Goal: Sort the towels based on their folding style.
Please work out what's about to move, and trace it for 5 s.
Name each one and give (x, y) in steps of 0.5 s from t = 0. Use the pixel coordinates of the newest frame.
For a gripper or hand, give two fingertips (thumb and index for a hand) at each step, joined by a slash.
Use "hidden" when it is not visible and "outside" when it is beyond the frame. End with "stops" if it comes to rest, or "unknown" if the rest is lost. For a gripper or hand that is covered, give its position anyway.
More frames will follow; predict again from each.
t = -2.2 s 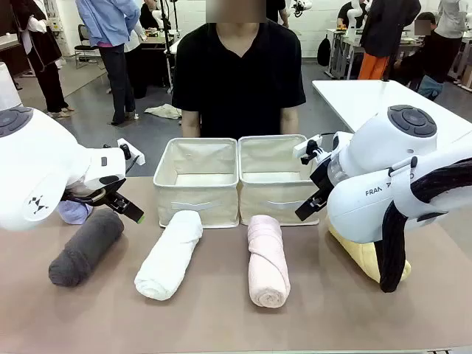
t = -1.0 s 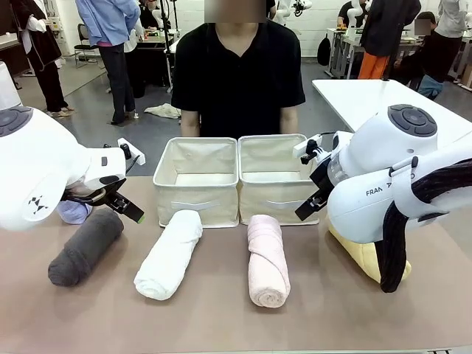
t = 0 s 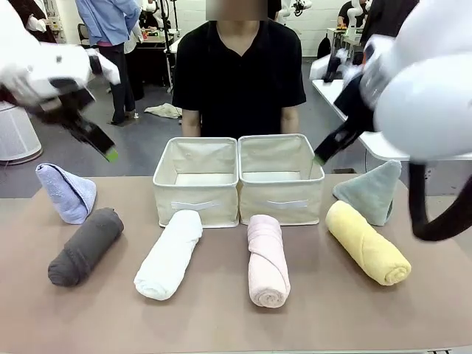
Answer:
hand on the right: outside outside outside outside outside outside outside outside (251, 109)/(251, 117) (287, 135)/(294, 148) (335, 208)/(368, 215)
robot's left gripper: (120, 166)/(95, 148) (92, 115)/(65, 96) (93, 122)/(67, 102) (72, 109)/(57, 102) (8, 77)/(15, 85) outside outside stops
robot's right gripper: (343, 151)/(315, 171) (380, 83)/(344, 104) (374, 98)/(340, 119) (379, 87)/(359, 95) (409, 79)/(423, 75) (441, 80)/(455, 74) (470, 95)/outside outside stops

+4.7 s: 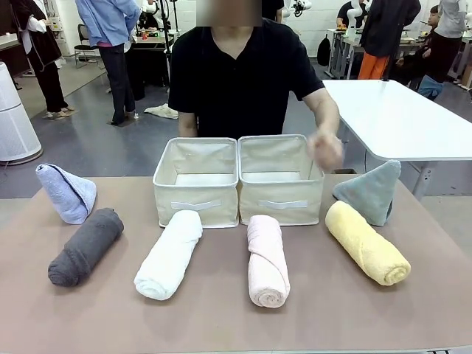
yellow rolled towel: (368, 243) (369, 243) (374, 228) (353, 185) (298, 137) (273, 138) (272, 154) (274, 169) stops
light blue triangular towel: (69, 194) (69, 194) (69, 194) (69, 194) (69, 194) (69, 194) (69, 194) (69, 194) (69, 195) (47, 184) (26, 173)
hand on the right: (310, 152)/(323, 168) (351, 245)/(398, 247) (353, 230)/(400, 222) (337, 175)/(377, 185) (292, 123)/(301, 142) (270, 126)/(261, 139) (264, 144)/(256, 159) (260, 167)/(256, 180) (245, 161)/(253, 181) outside outside
robot's left gripper: outside outside outside (41, 149)/(14, 154) (46, 151)/(16, 154) (50, 157)/(18, 159) (67, 173)/(31, 174) (66, 185)/(41, 187) (66, 184)/(44, 185) (56, 179)/(49, 180) (50, 177)/(43, 177)

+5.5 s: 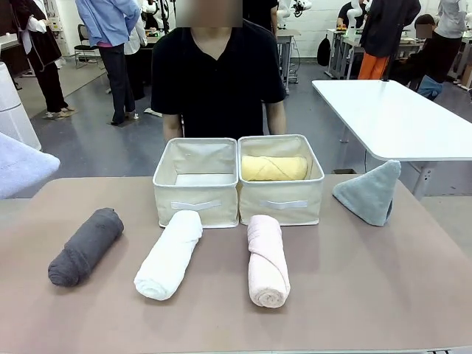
white rolled towel: (169, 256) (169, 256) (169, 256) (169, 256) (169, 256) (166, 256) (186, 187) (219, 120) (271, 124) (275, 145) (276, 162)
light blue triangular towel: (4, 162) (4, 162) (13, 150) (64, 142) (0, 204) (0, 206) (0, 205) (0, 204) (16, 162) (102, 129) (108, 130)
hand on the right: outside outside (234, 107)/(230, 114) (187, 161)/(187, 176) (156, 240)/(167, 274) (153, 240)/(162, 276) (170, 171)/(178, 202) (206, 103)/(210, 129) (268, 113)/(265, 133) (260, 141)/(261, 152) (264, 154)/(258, 168)
robot's left gripper: outside outside outside (39, 120)/(36, 117) outside outside outside outside outside (68, 106)/(68, 103) (82, 107)/(82, 105)

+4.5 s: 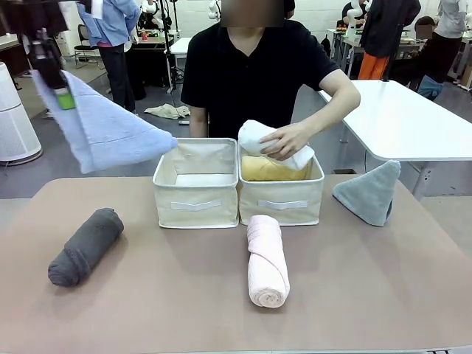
white rolled towel: (275, 145) (276, 162) (277, 176) stops
light blue triangular towel: (102, 129) (108, 130) (119, 132) (149, 137) (178, 142) (182, 154) (185, 165) (186, 178) (184, 184) stops
hand on the right: (260, 141)/(261, 152) (264, 154)/(258, 168) (266, 165)/(256, 182) (262, 170)/(255, 183) (257, 175)/(254, 185) (265, 176)/(263, 187) (273, 178)/(271, 188) (267, 177)/(265, 188) (261, 164)/(260, 173) (259, 107)/(257, 115) outside
robot's left gripper: (68, 106)/(68, 103) (82, 107)/(82, 105) (89, 108)/(90, 105) (130, 101)/(132, 98) (157, 117)/(158, 114) (170, 138)/(172, 135) (177, 151)/(178, 148) (178, 167)/(180, 164) (174, 178)/(182, 165) (174, 175)/(181, 164) (172, 173)/(182, 159)

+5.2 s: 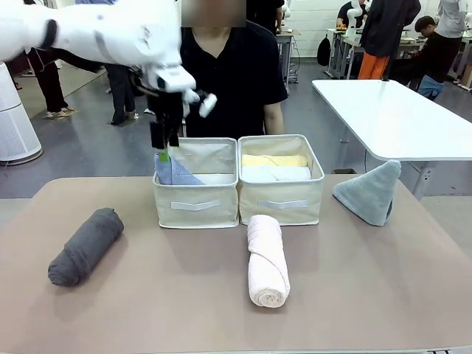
dark gray rolled towel: (86, 247) (86, 247) (86, 247) (86, 247) (86, 247) (87, 245) (100, 217) (155, 135) (234, 155) (282, 167) hidden
hand on the left: outside outside outside outside (146, 147)/(131, 159) (92, 231)/(53, 235) (109, 207)/(80, 219) (149, 109)/(138, 153) (228, 143)/(229, 169) (275, 171)/(283, 183) (271, 168)/(279, 173)
robot's left gripper: (168, 165)/(178, 151) (80, 116)/(97, 100) outside outside outside outside outside stops
robot's right gripper: outside outside outside outside outside outside outside outside (456, 129)/(448, 131) (464, 121)/(457, 123) (435, 107)/(407, 113)

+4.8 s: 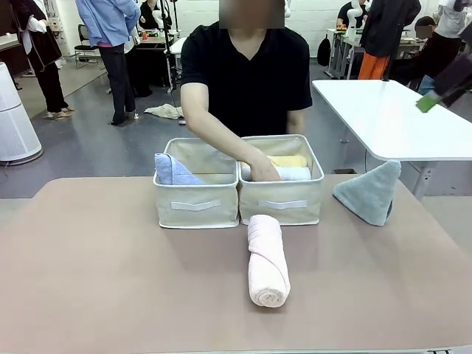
pink rolled towel: (268, 261) (268, 261) (268, 261) (268, 261) (268, 261) (268, 261) (268, 261) (268, 261) (268, 262) (265, 262) (275, 241)
gray-green triangular towel: (370, 193) (370, 193) (370, 193) (370, 193) (370, 193) (370, 193) (370, 193) (371, 193) (380, 185) (420, 161) (442, 153)
hand on the left: (273, 181)/(281, 190) (269, 149)/(275, 149) (212, 113)/(212, 117) (194, 107)/(193, 113) (193, 109)/(192, 115) (210, 104)/(209, 110) (241, 133)/(237, 145) (275, 215)/(243, 245) (284, 247)/(248, 276) (278, 245)/(240, 280) (285, 217)/(253, 259)
robot's right gripper: (450, 106)/(431, 111) (421, 127)/(389, 135) (415, 148)/(384, 154) (416, 152)/(385, 158) (413, 155)/(382, 160) (400, 170)/(371, 175) (390, 184)/(372, 187) (385, 185)/(377, 187) (392, 178)/(385, 180) (442, 149)/(433, 152) outside/(469, 136)

